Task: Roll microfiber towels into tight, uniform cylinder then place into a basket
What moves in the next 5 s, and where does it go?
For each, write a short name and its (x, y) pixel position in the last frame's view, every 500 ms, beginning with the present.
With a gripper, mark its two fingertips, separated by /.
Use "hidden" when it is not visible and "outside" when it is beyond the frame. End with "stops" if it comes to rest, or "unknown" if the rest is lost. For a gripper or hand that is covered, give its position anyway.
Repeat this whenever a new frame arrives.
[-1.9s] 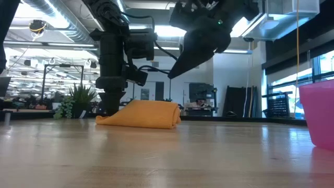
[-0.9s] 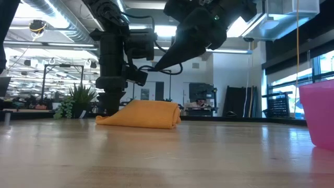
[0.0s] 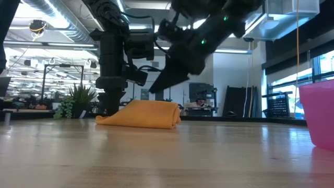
orange microfiber towel: (143, 115) (143, 115) (142, 115) (142, 114) (142, 114) (142, 114) (142, 114) (140, 113) (141, 113) (153, 96) (198, 60)
robot's left gripper: (113, 124)/(113, 125) (113, 124)/(113, 125) (113, 124)/(113, 125) (113, 124)/(113, 125) (113, 124)/(113, 125) (114, 124)/(113, 125) (114, 124)/(113, 125) (116, 122)/(115, 124) (119, 86)/(119, 86) (109, 56)/(109, 54) (104, 45)/(102, 42)
robot's right gripper: (151, 90)/(155, 87) (144, 111)/(149, 107) (138, 128)/(143, 124) (138, 125)/(145, 124) (142, 128)/(146, 126) (143, 127)/(145, 126) (143, 127)/(144, 126) (142, 126)/(144, 126) (144, 127)/(144, 127) (155, 108)/(155, 108) (199, 54)/(199, 54)

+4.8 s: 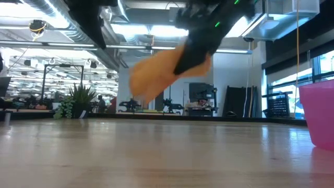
orange microfiber towel: (167, 70) (244, 44) (290, 29) hidden hidden hidden hidden hidden hidden hidden hidden
pink plastic basket: (320, 114) (320, 114) (320, 114) (320, 114) (320, 114) (316, 114) (313, 115) stops
robot's left gripper: (105, 48)/(104, 45) (102, 40)/(98, 36) (107, 18)/(102, 11) (108, 15)/(102, 8) (111, 11)/(105, 3) (111, 11)/(105, 3) (111, 11)/(106, 2) (110, 10)/(103, 1) (110, 10)/(104, 1) outside outside
robot's right gripper: (175, 74)/(175, 74) (259, 28)/(257, 30) outside outside outside outside outside outside outside/(333, 27) outside outside

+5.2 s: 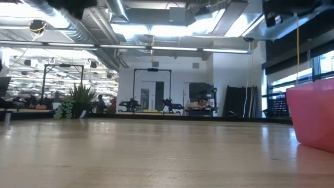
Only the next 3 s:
robot's left gripper: outside (94, 31)/(94, 31) (87, 48)/(87, 48) stops
robot's right gripper: (266, 3)/(266, 3) (258, 40)/(258, 40) (256, 57)/(256, 57) (271, 52)/(270, 53) (278, 69)/(278, 69) (280, 68)/(279, 69) (286, 21)/(286, 21)

